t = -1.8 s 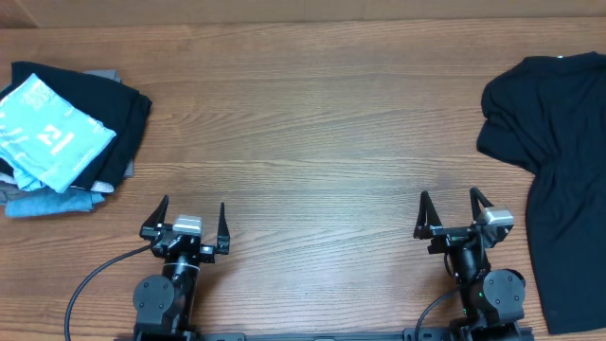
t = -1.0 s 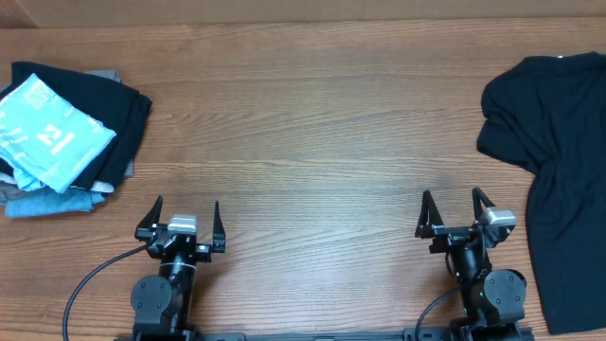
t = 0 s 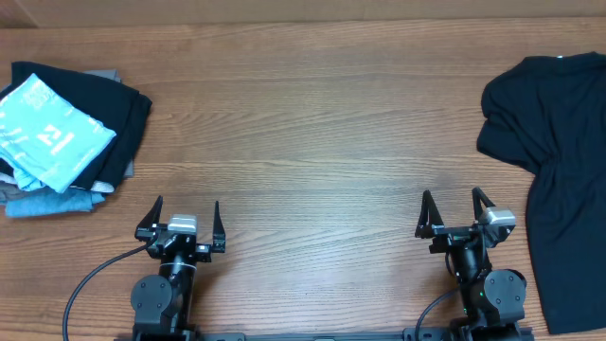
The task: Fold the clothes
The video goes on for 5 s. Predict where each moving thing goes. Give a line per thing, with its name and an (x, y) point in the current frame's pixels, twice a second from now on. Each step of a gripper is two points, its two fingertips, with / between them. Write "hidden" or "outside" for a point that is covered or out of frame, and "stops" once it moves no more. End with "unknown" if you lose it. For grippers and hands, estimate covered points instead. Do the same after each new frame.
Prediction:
robot's right gripper: (426, 193)/(473, 190) (426, 193)/(473, 190) (426, 193)/(473, 190) (426, 193)/(473, 190) (426, 193)/(473, 190) (436, 187)/(484, 185) (459, 112)/(519, 123) (466, 107)/(522, 118) (524, 111)/(568, 125) (494, 121)/(530, 133) (484, 119)/(519, 130)

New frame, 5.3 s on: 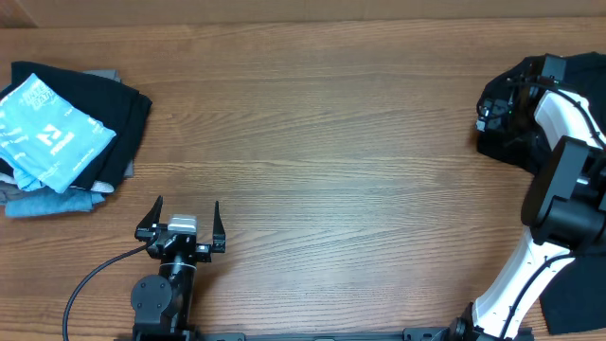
black T-shirt: (574, 175) (572, 175) (569, 175) (554, 174) (507, 168) (486, 166) (486, 166) (466, 164) (441, 162) (403, 167) (356, 178)
robot's right gripper: (479, 125)/(513, 136) (489, 132)/(504, 137) (483, 135)/(495, 138) (422, 133)/(434, 133) (312, 143)/(323, 141) (284, 134)/(297, 131) (366, 91)/(366, 91) (376, 104)/(376, 104) (364, 105)/(364, 105) (251, 168)/(251, 167) (272, 131)/(273, 131)

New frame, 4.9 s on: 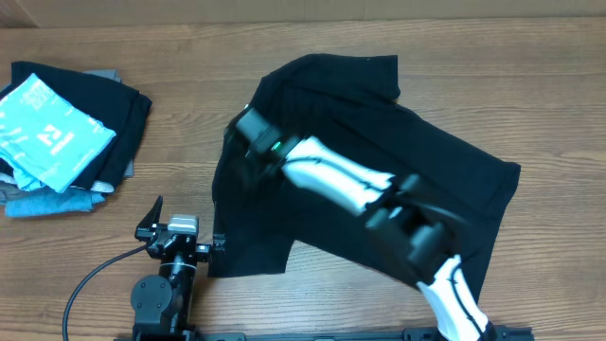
black T-shirt: (356, 178) (356, 178) (356, 178) (356, 178) (356, 178) (356, 178) (356, 178) (352, 179) (333, 182) (323, 186) (314, 190)
robot's left gripper: (161, 199)/(214, 203) (160, 197)/(213, 201) (133, 186)/(196, 188) (157, 99)/(216, 106) (219, 128)/(219, 128) (245, 140)/(245, 140) (236, 128)/(236, 128) (240, 140)/(240, 140) (207, 159)/(207, 159) (187, 181)/(188, 181) (185, 189)/(185, 189)
robot's right gripper: (250, 168)/(250, 168) (441, 86)/(478, 100) (472, 96)/(517, 120) stops

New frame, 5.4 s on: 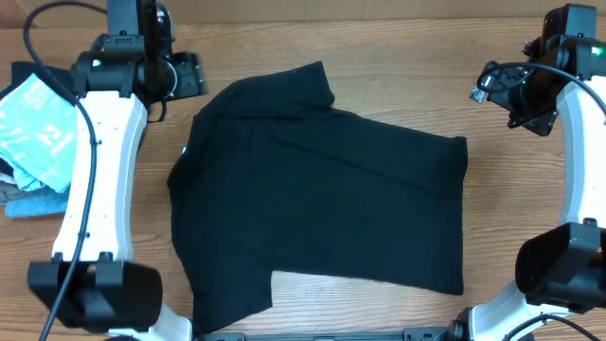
robot's left gripper: (166, 87)/(200, 79) (174, 92)/(222, 83) (174, 92)/(222, 83) (174, 92)/(222, 83) (174, 92)/(222, 83) (174, 92)/(222, 83) (174, 82)/(222, 74) (187, 52)/(223, 52) (269, 84)/(269, 84) (274, 89)/(274, 89) (263, 82)/(263, 82)
robot's right gripper: (472, 97)/(517, 120) (474, 85)/(518, 108) (470, 112)/(490, 121) (462, 117)/(463, 117) (446, 132)/(446, 132) (460, 145)/(460, 145) (462, 151)/(462, 152) (463, 146)/(463, 146) stops

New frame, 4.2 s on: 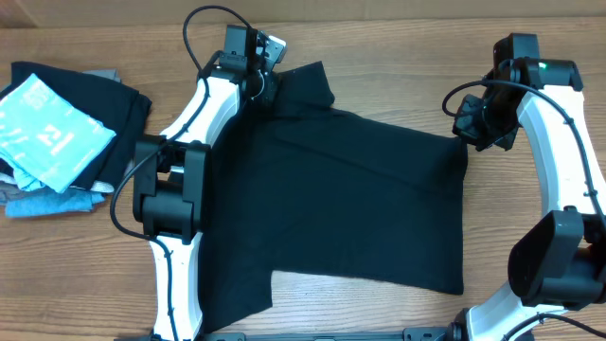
black T-shirt: (306, 193) (302, 190) (299, 186) (296, 184) (296, 184) (296, 184) (296, 184) (296, 184) (298, 183) (300, 180) (301, 178)
robot's left gripper: (270, 82)/(270, 82) (274, 88)/(274, 88) (241, 79)/(241, 79) (204, 46)/(213, 46) (227, 28)/(239, 27) (273, 52)/(276, 52) (261, 66)/(264, 66) (260, 66)/(263, 66) (254, 67)/(257, 67) (246, 70)/(249, 70) (243, 70)/(247, 69)
robot's right gripper: (462, 140)/(463, 140) (462, 139)/(463, 140) (462, 142)/(463, 142) (466, 141)/(467, 142) (451, 111)/(451, 111) (435, 123)/(435, 123) (433, 124)/(433, 124) (431, 125)/(431, 125) (432, 115)/(432, 115) (436, 85)/(436, 85) (433, 78)/(433, 78)

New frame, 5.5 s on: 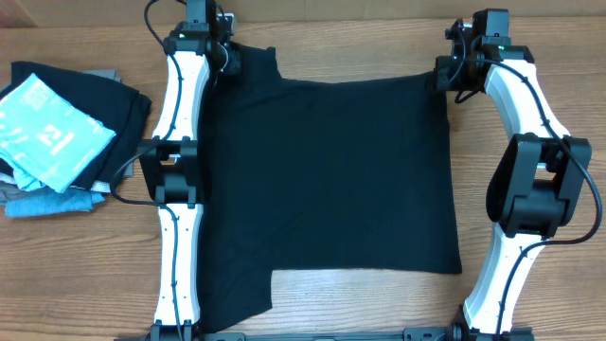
robot's left gripper: (232, 65)/(236, 65) (240, 54)/(242, 54) (246, 60)/(246, 60) (235, 62)/(235, 62) (237, 55)/(237, 55) (220, 15)/(222, 15) (169, 34)/(223, 28) (212, 151)/(265, 158) (200, 254)/(251, 250) (214, 296)/(260, 284) (208, 304)/(253, 288)
robot's right gripper: (438, 77)/(438, 77) (422, 93)/(422, 93) (419, 91)/(419, 91) (419, 87)/(419, 87) (420, 88)/(420, 88) (415, 61)/(445, 64) (489, 71)/(539, 91) (461, 148)/(507, 170) (463, 191)/(506, 219) (460, 191)/(501, 219) (453, 199)/(490, 228)

